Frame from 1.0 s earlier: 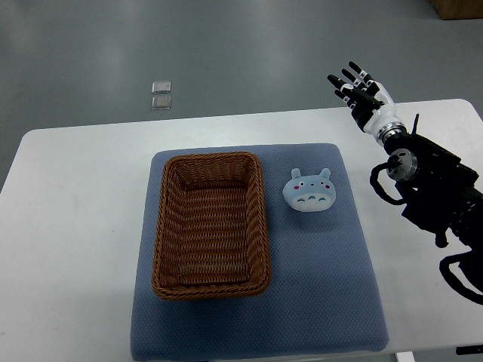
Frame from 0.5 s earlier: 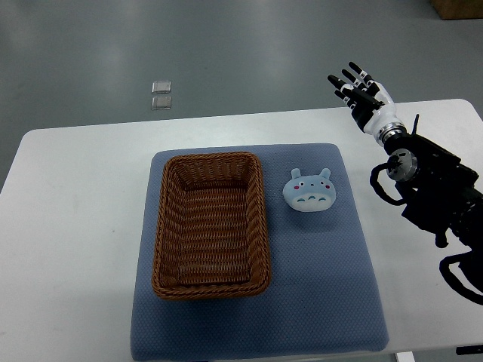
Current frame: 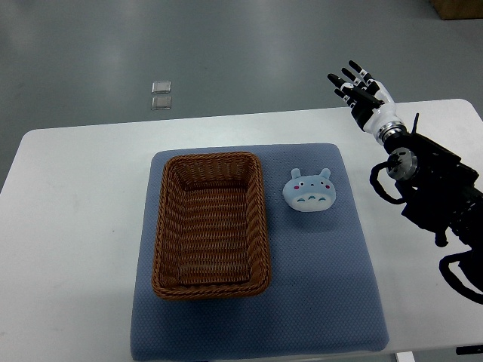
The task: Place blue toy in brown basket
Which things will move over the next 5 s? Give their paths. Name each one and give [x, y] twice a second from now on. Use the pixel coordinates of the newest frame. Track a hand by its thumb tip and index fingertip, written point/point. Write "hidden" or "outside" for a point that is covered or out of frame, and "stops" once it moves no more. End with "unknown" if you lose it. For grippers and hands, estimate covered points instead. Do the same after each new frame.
blue plush toy: [309, 192] [309, 192] [309, 192] [309, 192] [309, 192] [309, 192] [309, 195] [312, 196] [315, 181] [289, 139] [224, 174]
white and black robot hand: [329, 76]/[350, 62] [332, 75]/[353, 62] [319, 83]/[331, 53] [307, 91]/[309, 44] [303, 151]/[272, 110] [318, 193]/[279, 159] [315, 213]/[277, 180] [312, 211]/[284, 193] [305, 186]/[290, 173] [278, 143]/[263, 128] [215, 180]/[198, 162]

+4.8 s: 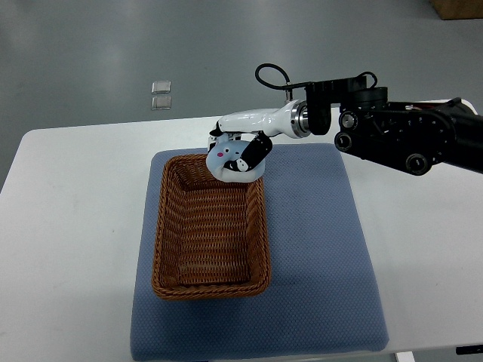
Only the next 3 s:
blue plush toy: [235, 161] [205, 196] [192, 201] stops
white and black robot hand: [226, 165]/[210, 149] [198, 205]/[180, 184] [199, 206]/[165, 164] [226, 132]/[213, 80] [268, 96]/[278, 61] [313, 81]/[337, 63] [326, 81]/[353, 66]

